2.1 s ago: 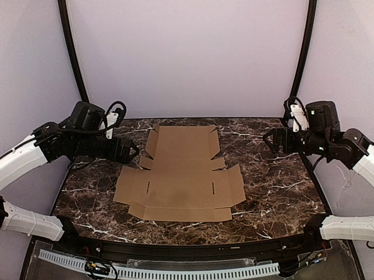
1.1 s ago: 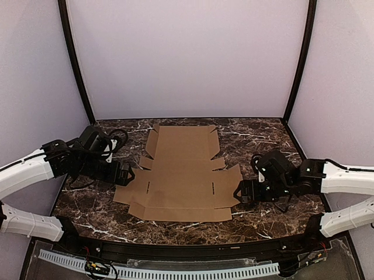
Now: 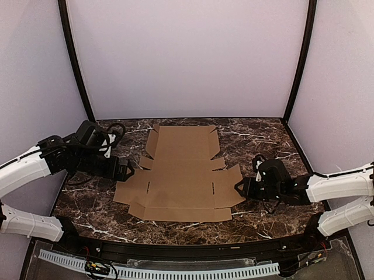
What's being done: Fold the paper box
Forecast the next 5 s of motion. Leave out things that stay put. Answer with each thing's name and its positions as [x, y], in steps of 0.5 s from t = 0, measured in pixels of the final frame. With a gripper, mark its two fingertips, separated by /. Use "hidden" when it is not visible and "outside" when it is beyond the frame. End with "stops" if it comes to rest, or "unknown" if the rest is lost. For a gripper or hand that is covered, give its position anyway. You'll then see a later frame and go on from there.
brown cardboard box blank: [181, 176] [176, 176] [172, 176] [176, 177] [183, 180] [183, 180] [183, 180] [183, 180] [182, 179] stops
robot's left gripper: [111, 168]/[133, 172] [110, 164]/[132, 168] [106, 150]/[128, 156] [106, 151]/[128, 157] [107, 158]/[128, 164] [109, 156]/[131, 163] [115, 155]/[137, 162] stops
robot's right gripper: [236, 187]/[244, 189] [237, 191]/[237, 191] [228, 171]/[228, 171] [226, 155]/[226, 155] [228, 147]/[234, 140] [240, 158]/[255, 153] [242, 182]/[256, 188] [235, 192]/[243, 203] [229, 187]/[233, 199] [227, 192]/[228, 199] [226, 195]/[226, 195]

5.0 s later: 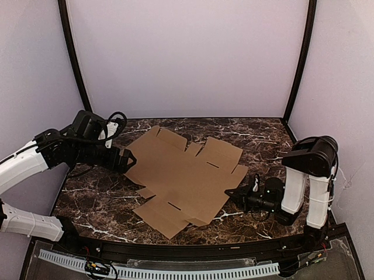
brown cardboard box blank: [181, 177] [179, 179] [182, 164] [187, 158] [191, 164] [201, 170] [213, 177] [217, 178] [214, 177] [212, 176] [215, 171]
robot's left gripper: [114, 154]/[135, 161] [107, 149]/[129, 156] [97, 146]/[119, 154] [94, 142]/[116, 150] [98, 142]/[120, 150] [98, 144]/[120, 152] [105, 146]/[127, 152] [125, 141]/[145, 144] [157, 128]/[157, 128] [162, 128]/[162, 128] [167, 128]/[167, 128]
robot's right gripper: [226, 195]/[226, 195] [225, 191]/[225, 191] [229, 160]/[229, 160] [240, 141]/[240, 141] [232, 121]/[232, 121] [220, 119]/[220, 119] [212, 137]/[212, 137] [212, 130]/[212, 130] [207, 135]/[207, 135] [206, 129]/[206, 129] [207, 123]/[207, 123]

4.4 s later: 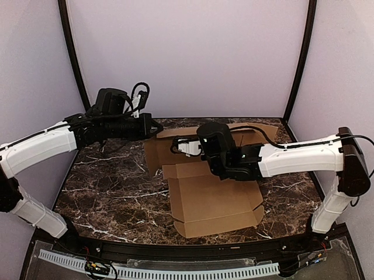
brown cardboard box blank: [212, 177] [215, 170] [212, 175] [209, 180] [204, 184] [200, 189] [190, 182] [182, 180] [171, 172] [161, 174] [156, 182]
robot's left gripper: [162, 128]/[162, 128] [167, 129]/[167, 129] [168, 125]/[168, 125] [167, 126]/[167, 126] [166, 121]/[166, 121] [155, 105]/[156, 105] [152, 117]/[152, 117] [127, 98]/[130, 98] [138, 103]/[140, 103] [160, 112]/[161, 112] [170, 108]/[170, 108]
robot's right gripper: [205, 130]/[205, 130] [207, 125]/[207, 125] [206, 121]/[206, 121] [207, 129]/[207, 129] [206, 131]/[206, 131] [206, 138]/[206, 138] [208, 127]/[208, 127] [211, 127]/[211, 127] [213, 131]/[213, 131] [213, 142]/[213, 142] [205, 158]/[205, 158]

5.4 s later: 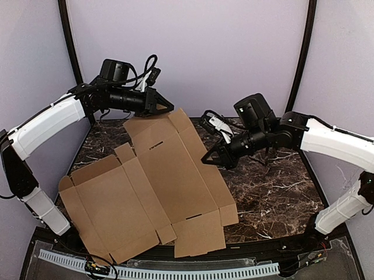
brown cardboard box blank: [152, 188] [150, 186] [149, 184] [147, 183] [148, 181] [151, 181] [155, 184] [155, 184] [156, 184] [160, 186] [166, 188]
robot's left gripper: [172, 108]/[173, 107] [175, 118]/[176, 117] [172, 124]/[173, 124] [176, 130]/[177, 130] [182, 133]/[183, 133] [169, 122]/[172, 123] [132, 129]/[135, 130] [128, 140]/[128, 140] [127, 139]/[127, 139] [133, 145]/[133, 145] [142, 157]/[142, 157]
robot's right gripper: [202, 161]/[202, 161] [198, 155]/[198, 155] [194, 150]/[194, 150] [194, 151]/[194, 151] [193, 152]/[193, 152] [200, 152]/[200, 152] [208, 154]/[208, 154] [210, 156]/[210, 156] [209, 155]/[209, 155] [211, 151]/[211, 151] [211, 145]/[211, 145]

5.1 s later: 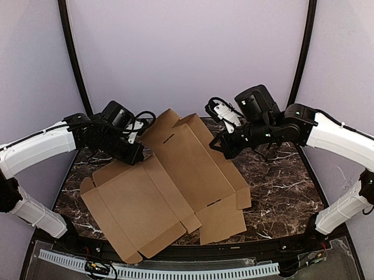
brown cardboard box blank: [167, 188] [171, 190] [174, 187] [193, 197] [209, 203] [207, 199] [206, 194] [205, 193] [204, 192] [205, 195] [207, 197]
robot's left gripper: [143, 159]/[143, 159] [145, 170]/[145, 170] [148, 152]/[148, 152] [126, 138]/[126, 138] [121, 153]/[121, 153] [131, 175]/[131, 175] [143, 192]/[143, 192] [157, 200]/[157, 200] [154, 207]/[154, 207] stops
robot's right gripper: [210, 145]/[210, 145] [209, 146]/[209, 146] [215, 146]/[215, 146] [218, 143]/[218, 143] [209, 149]/[209, 149] [201, 147]/[201, 147] [197, 141]/[197, 141] [199, 140]/[199, 140] [199, 140]/[199, 140] [202, 143]/[202, 143] [207, 150]/[207, 150]

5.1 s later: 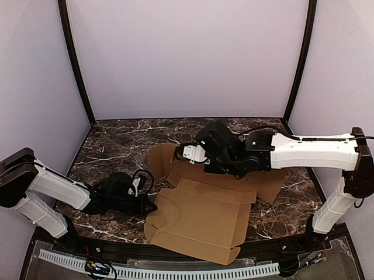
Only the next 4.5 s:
brown cardboard box blank: [207, 198] [209, 198] [209, 198] [209, 198] [210, 198] [212, 201] [211, 207] [210, 209] [209, 219] [211, 222]
robot's left gripper: [155, 208]/[155, 208] [152, 206]/[152, 206] [134, 171]/[134, 171] [141, 171]/[141, 171] [154, 171]/[154, 171] [162, 174]/[162, 174] [167, 174]/[167, 174] [174, 180]/[174, 180] [165, 188]/[165, 188] [142, 163]/[147, 166]
robot's right gripper: [206, 152]/[206, 152] [206, 152]/[206, 152] [206, 152]/[206, 152] [206, 152]/[206, 152] [206, 152]/[206, 152] [206, 152]/[206, 152] [208, 154]/[208, 154] [209, 155]/[209, 155] [209, 166]/[209, 166] [211, 167]/[211, 167]

